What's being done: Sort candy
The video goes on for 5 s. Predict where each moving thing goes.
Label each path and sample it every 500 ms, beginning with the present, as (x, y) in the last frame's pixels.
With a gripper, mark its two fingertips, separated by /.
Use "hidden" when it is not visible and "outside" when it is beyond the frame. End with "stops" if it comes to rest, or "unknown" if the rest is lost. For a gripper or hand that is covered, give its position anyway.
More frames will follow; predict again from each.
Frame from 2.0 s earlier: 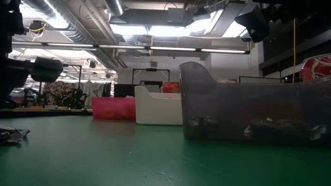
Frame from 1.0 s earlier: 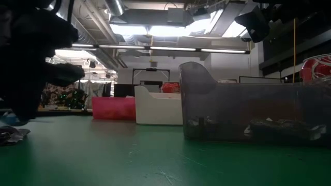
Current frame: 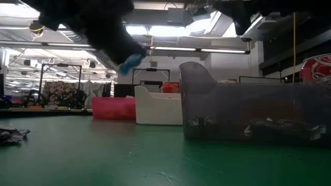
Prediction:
blue wrapped candy: (130, 63) (144, 42) (157, 21) (166, 9) (166, 9) (166, 8) (167, 8) (191, 35) (247, 70) (270, 80) hidden
robot's left gripper: (144, 54)/(144, 54) (169, 21)/(169, 21) (172, 3)/(172, 3) outside outside outside outside (173, 11)/outside (169, 32)/(169, 22) (167, 36)/(167, 26) (130, 59)/(124, 46)
robot's right gripper: outside/(215, 3) outside/(189, 6) outside outside outside outside outside (182, 10)/(182, 10) (236, 55)/(236, 55) (256, 70)/(256, 70) (263, 71)/(260, 73)

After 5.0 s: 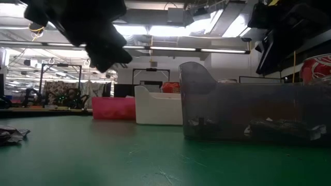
blue wrapped candy: hidden hidden hidden hidden hidden hidden hidden hidden (190, 36) (216, 22) (257, 17)
robot's left gripper: (130, 59)/(124, 46) (54, 40)/(35, 18) outside outside outside outside outside outside (160, 45)/(154, 46) (214, 30)/(216, 30) (250, 28)/(254, 26)
robot's right gripper: (263, 71)/(260, 73) (264, 71)/(258, 74) (264, 70)/(258, 74) (264, 70)/(258, 74) (264, 70)/(258, 74) (264, 70)/(258, 74) (263, 69)/(257, 73) (250, 58)/(246, 64) (248, 43)/(241, 53) (235, 25)/(230, 37) outside

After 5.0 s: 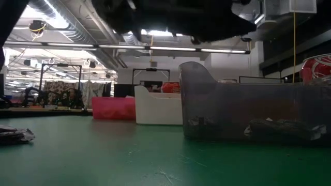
blue wrapped candy: (257, 17) (265, 44) (268, 49) hidden hidden hidden hidden hidden hidden hidden hidden
robot's left gripper: (250, 28)/(254, 26) (263, 52)/(267, 51) (266, 58)/(272, 56) (266, 58)/(277, 54) (267, 38)/(278, 32) (227, 37)/(233, 32) (140, 16)/(137, 5) (36, 29)/(25, 9) outside outside outside
robot's right gripper: outside outside outside outside outside outside outside outside/(246, 4) (247, 28)/(242, 36) (246, 37)/(241, 45) (245, 35)/(240, 43)

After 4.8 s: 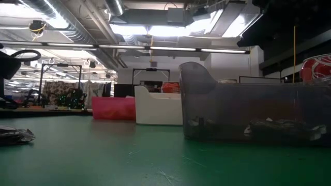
robot's left gripper: outside outside outside (126, 18)/(126, 18) (156, 6)/(156, 6) (198, 34)/(198, 34) (205, 61)/(205, 61) (198, 70)/(203, 69) (196, 79)/(201, 77) (206, 69)/(209, 67) (176, 55)/(176, 51)

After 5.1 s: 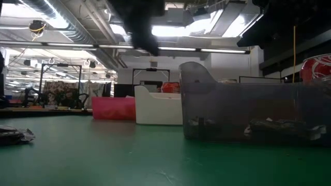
dark brown candy bar: (9, 133) (9, 133) (9, 133) (9, 134) (8, 135) (22, 131) (41, 128) (42, 128) (42, 128) (42, 128) (61, 130)
robot's left gripper: (160, 55)/(159, 51) (95, 42)/(91, 31) (17, 62)/(5, 51) outside outside (21, 131)/(18, 137) (55, 128)/(56, 133) (52, 119)/(53, 122) (42, 127)/(40, 133) (44, 135)/(42, 140) (77, 108)/(76, 108)

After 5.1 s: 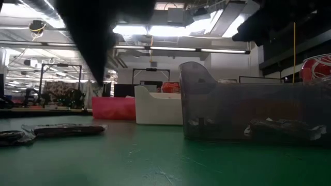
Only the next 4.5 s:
dark brown candy bar: (65, 130) (65, 130) (65, 130) (77, 122) (88, 113) (132, 85) (196, 43) (269, 127) (256, 128) (253, 129)
robot's left gripper: (97, 90)/(96, 89) (104, 75)/(103, 73) (65, 137)/(63, 141) (74, 143)/(74, 145) (92, 132)/(92, 132) (124, 74)/(123, 72) (195, 37)/(196, 34) (223, 28)/(229, 21) (165, 56)/(166, 43) (17, 68)/outside
robot's right gripper: (240, 29)/(235, 38) (235, 41)/(231, 48) (235, 45)/(230, 53) stops

